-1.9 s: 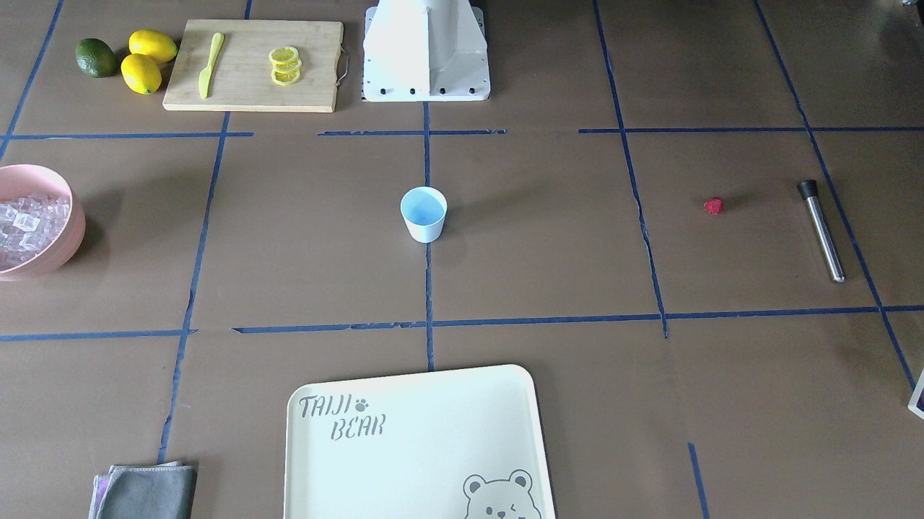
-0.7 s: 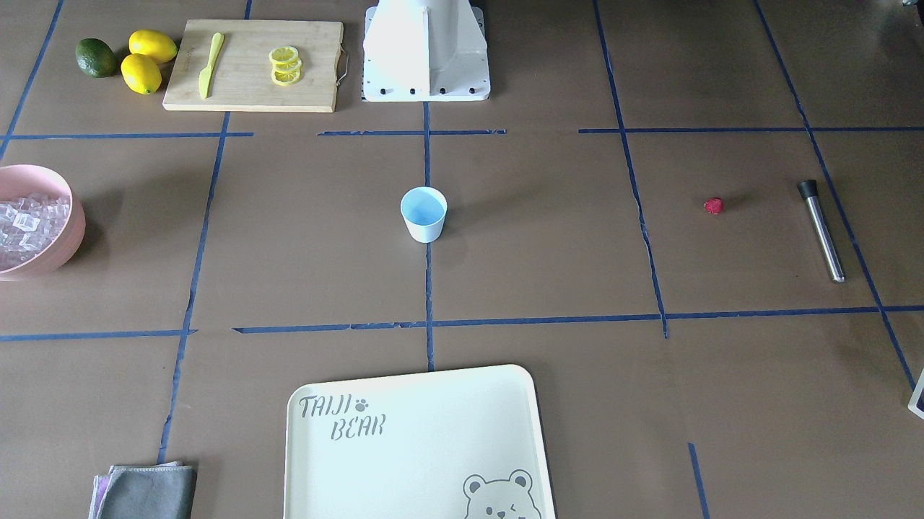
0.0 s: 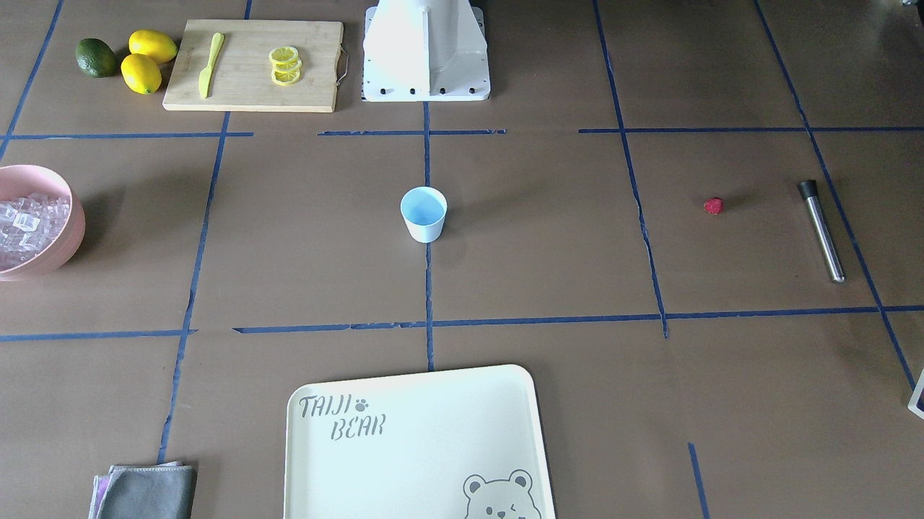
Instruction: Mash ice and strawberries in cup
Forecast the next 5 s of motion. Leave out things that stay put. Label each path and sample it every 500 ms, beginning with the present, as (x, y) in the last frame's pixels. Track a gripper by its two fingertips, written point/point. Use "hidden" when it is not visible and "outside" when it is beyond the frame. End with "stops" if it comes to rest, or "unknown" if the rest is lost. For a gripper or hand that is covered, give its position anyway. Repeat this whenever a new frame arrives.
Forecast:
clear ice cube: (26, 222) (26, 222) (26, 222) (26, 222) (26, 222) (26, 222) (46, 222) (152, 225) (259, 227) (362, 204) (417, 190)
robot's right gripper: (19, 218)/outside (41, 217)/outside (50, 213)/(5, 221) (49, 215)/(9, 221) (42, 218)/(18, 222) (39, 220)/(25, 223) (44, 218)/(29, 221) (133, 242)/(118, 245) (287, 229)/(272, 230) (377, 197)/(363, 199) (435, 187)/(421, 188)

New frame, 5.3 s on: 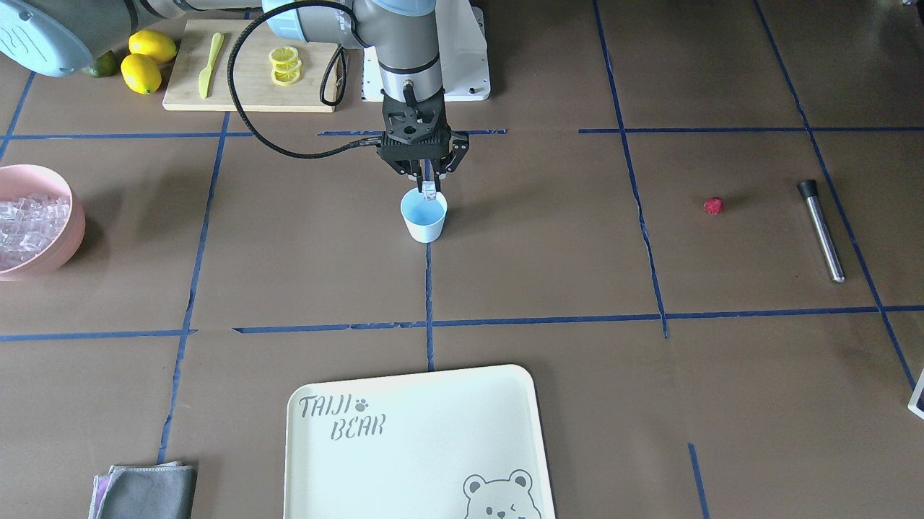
robot's right gripper: (437, 189)/(424, 190) (429, 192)/(415, 192) (442, 186)/(398, 187) (408, 199)/(354, 201) (266, 227)/(205, 238) (102, 216)/(37, 234) (47, 195)/outside (28, 201)/outside (28, 204)/outside (30, 205)/outside (22, 209)/outside

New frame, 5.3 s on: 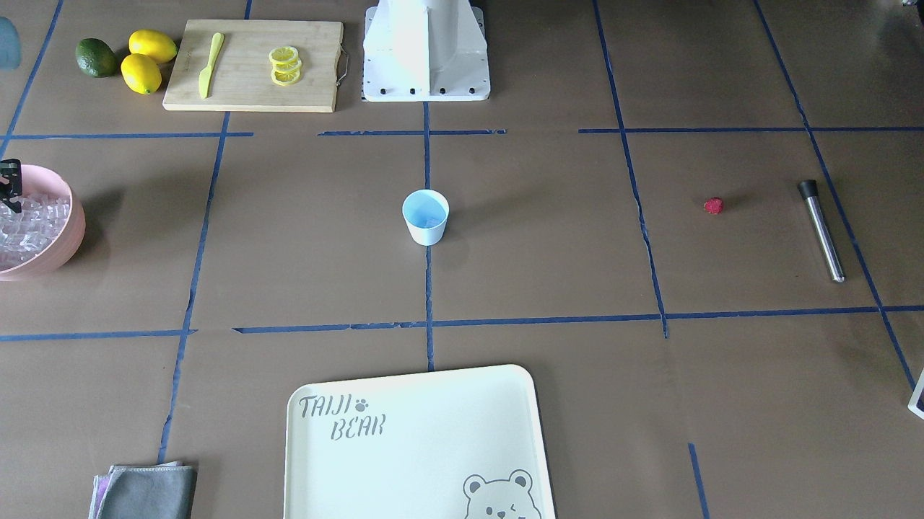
clear ice cube: (7, 213) (5, 204) (103, 207) (213, 212) (314, 215) (354, 208) (393, 201) (420, 201) (423, 214) (424, 222) (424, 222)
robot's right gripper: (16, 208)/outside (15, 202)/outside (84, 221)/(68, 224) (236, 229)/(220, 230) (358, 215)/(343, 214) (419, 204)/(405, 203) (427, 198)/(413, 197) (434, 199)/(409, 197) (443, 198)/(391, 195) (359, 211)/(302, 214) (183, 221)/(119, 233)

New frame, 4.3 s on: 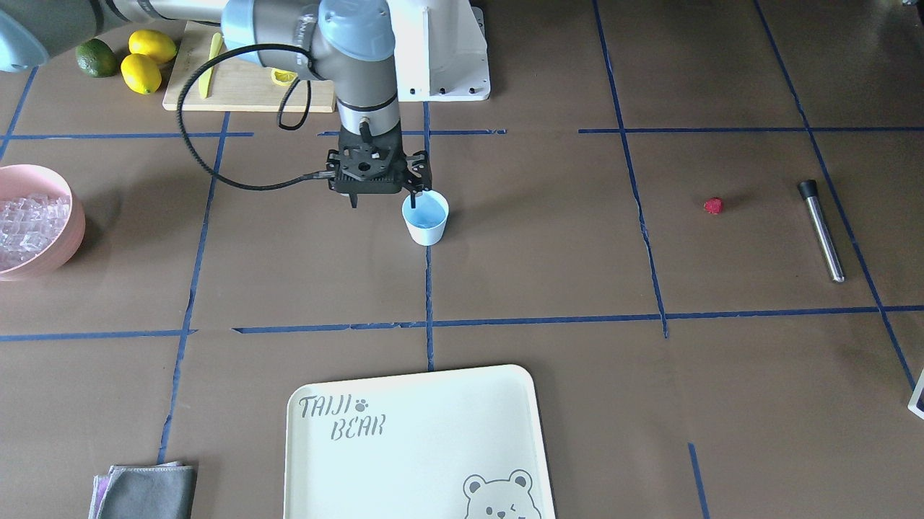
clear ice cube: (7, 234) hidden hidden hidden (7, 234) (7, 234) (7, 234) (10, 234) (37, 234) (65, 234) (96, 233)
robot's right gripper: (413, 205)/(359, 205) (256, 218)/(195, 227) (99, 216)/(31, 231) (34, 212)/outside (17, 225)/outside (19, 229)/outside (23, 229)/outside (14, 231)/outside (8, 229)/outside (34, 221)/(17, 222) (150, 230)/(135, 232)

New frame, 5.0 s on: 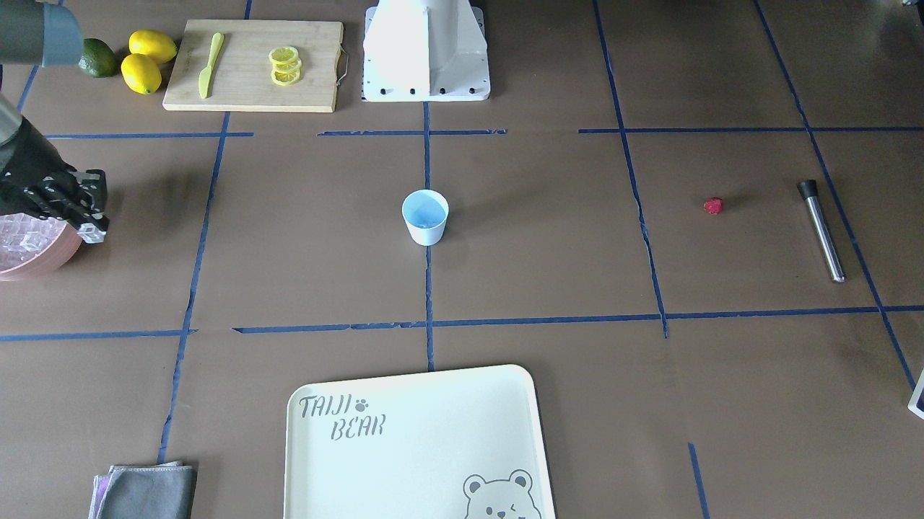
clear ice cube: (91, 234) (209, 224) (328, 214) (419, 207) (420, 210) stops
robot's left gripper: outside outside outside outside outside outside outside outside outside outside outside/(897, 199)
robot's right gripper: (144, 230)/(128, 232) (295, 236)/(281, 236) (406, 219)/(393, 219) (435, 200)/(421, 199) (434, 199)/(420, 198) (450, 196)/(401, 194) (381, 224)/(325, 228) (187, 255)/(120, 274) outside outside outside

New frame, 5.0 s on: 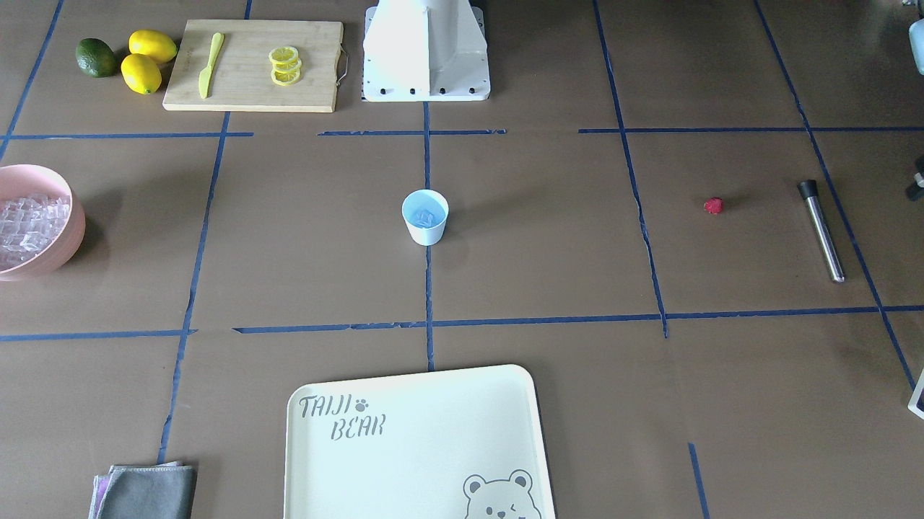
red strawberry: (713, 206) (713, 206) (713, 206) (713, 206) (713, 206) (713, 206) (704, 207) (686, 210) (667, 213) (593, 210) (500, 206)
robot's left gripper: outside/(904, 198) (839, 222)/(788, 216) (768, 216)/(721, 214) (746, 204)/(701, 202) (741, 204)/(696, 202) (740, 205)/(696, 202) (725, 208)/(704, 206) (719, 207)/(704, 206) (693, 209)/(677, 208) (609, 217)/(591, 216) (507, 204)/(489, 206)

